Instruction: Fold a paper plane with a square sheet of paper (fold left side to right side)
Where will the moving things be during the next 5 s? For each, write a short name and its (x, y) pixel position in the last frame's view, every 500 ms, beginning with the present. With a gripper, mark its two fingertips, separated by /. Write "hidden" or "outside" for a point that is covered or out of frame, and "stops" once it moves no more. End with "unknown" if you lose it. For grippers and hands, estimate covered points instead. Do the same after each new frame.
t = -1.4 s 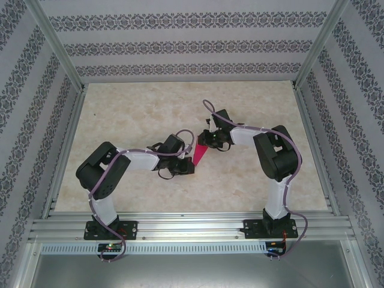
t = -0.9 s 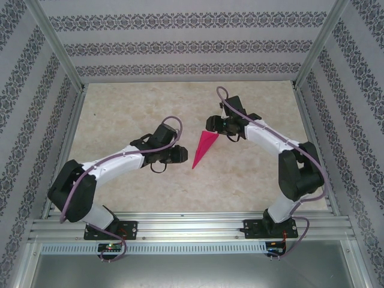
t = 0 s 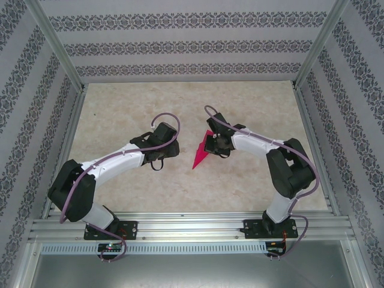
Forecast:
pink paper plane: (206, 146) (193, 136) (209, 148) (210, 149) (210, 149) (210, 149) (210, 144) (211, 136) stops
robot's left gripper: (164, 150)/(174, 148) (160, 148)/(171, 146) (157, 147)/(169, 146) (152, 148)/(169, 145) (150, 149)/(170, 145) (150, 149)/(170, 146) (148, 150)/(168, 147) (146, 150)/(167, 146) (145, 150)/(167, 147) (146, 144)/(168, 140) (114, 127)/(137, 121)
robot's right gripper: (209, 150)/(209, 150) (202, 138)/(202, 138) (220, 148)/(225, 149) (207, 152)/(219, 153) (203, 158)/(216, 159) (205, 157)/(212, 158) (207, 154)/(208, 155) (209, 142)/(210, 142) (209, 145)/(213, 145) (212, 134)/(222, 134) (251, 122)/(273, 128)

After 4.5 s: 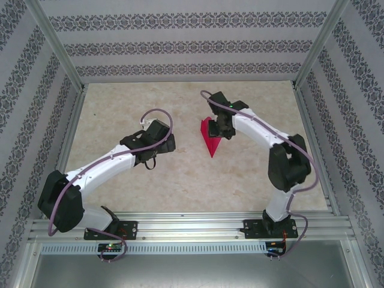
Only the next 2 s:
robot's left gripper: (146, 145)/(168, 141) (115, 128)/(139, 121) (99, 137)/(122, 132) (106, 137)/(128, 135) (111, 132)/(132, 131)
robot's right gripper: (212, 135)/(221, 135) (250, 122)/(270, 127) (264, 135)/(285, 142) (257, 126)/(277, 129) (254, 126)/(274, 128)

